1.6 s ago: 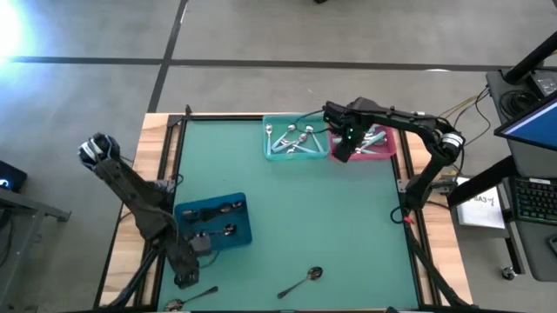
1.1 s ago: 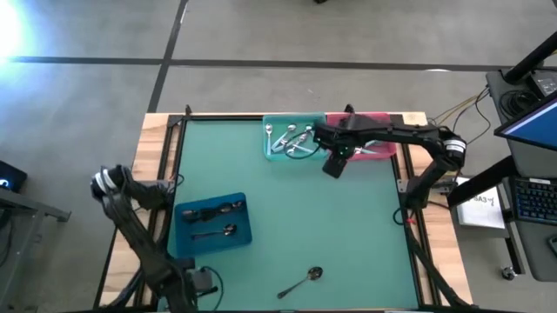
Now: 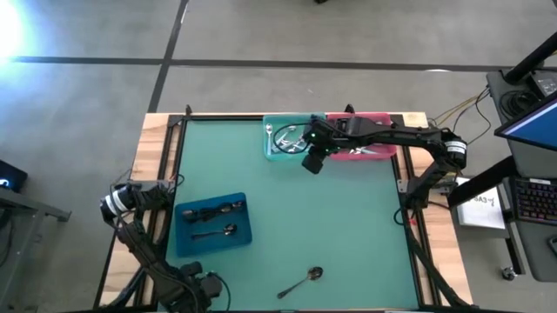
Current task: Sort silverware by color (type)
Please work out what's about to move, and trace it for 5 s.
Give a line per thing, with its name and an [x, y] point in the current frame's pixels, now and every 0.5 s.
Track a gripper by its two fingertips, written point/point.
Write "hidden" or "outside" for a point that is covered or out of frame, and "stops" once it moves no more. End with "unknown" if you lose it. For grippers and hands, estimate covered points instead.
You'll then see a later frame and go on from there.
black metal spoon: hidden hidden hidden hidden hidden [228, 275] [252, 263] [252, 263] [252, 263] [252, 263] hidden
robot's left gripper: [206, 292]/[207, 297] [208, 292]/[208, 293] [213, 282]/[213, 282] [217, 273]/[217, 273] [220, 269]/[220, 269] [224, 247]/[224, 247] [231, 260]/[231, 260] [253, 263]/[256, 270] [255, 257]/[260, 264] [251, 257]/[256, 263] [255, 261]/[256, 262]

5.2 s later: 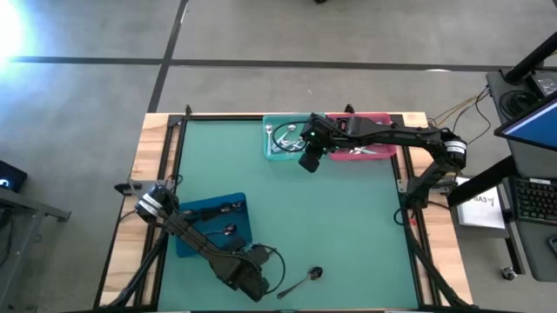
black metal spoon: [301, 282] [301, 282] [301, 282] [301, 282] [301, 282] [301, 282] [301, 282] [301, 282] [299, 280] [292, 272] [271, 254]
robot's left gripper: [256, 262]/[256, 262] [256, 258]/[256, 258] [217, 229]/[217, 229] [210, 224]/[211, 227] [233, 233]/[236, 242] [265, 252]/[268, 262] [292, 270]/[295, 280] [297, 273]/[301, 283] [295, 275]/[297, 279] [289, 273]/[289, 273] [268, 252]/[268, 252]

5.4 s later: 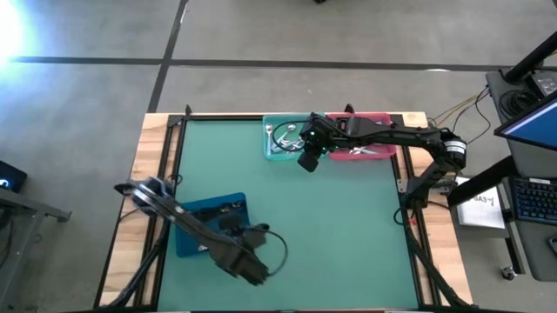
black metal spoon: [247, 236] [237, 232] [227, 228] [218, 224] stops
robot's left gripper: [246, 236]/[246, 236] [222, 220]/[222, 220] [220, 212]/[222, 217] [224, 208]/[225, 213] [225, 204]/[225, 209] [228, 202]/[228, 207] [229, 199]/[229, 204] [230, 188]/[231, 193] [228, 177]/[229, 181] [218, 163]/[220, 167] [212, 158]/[215, 162]

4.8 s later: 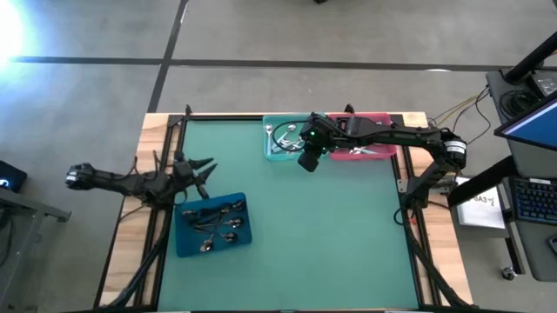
robot's right gripper: [305, 149]/[307, 145] [305, 149]/[307, 145] [305, 149]/[307, 145] [305, 149]/[307, 145] [304, 148]/[306, 145] [304, 139]/[307, 136] [328, 143]/[330, 139] [348, 150]/[350, 146] [361, 140]/[363, 136] [368, 134]/[371, 131] [369, 133]/[372, 131]

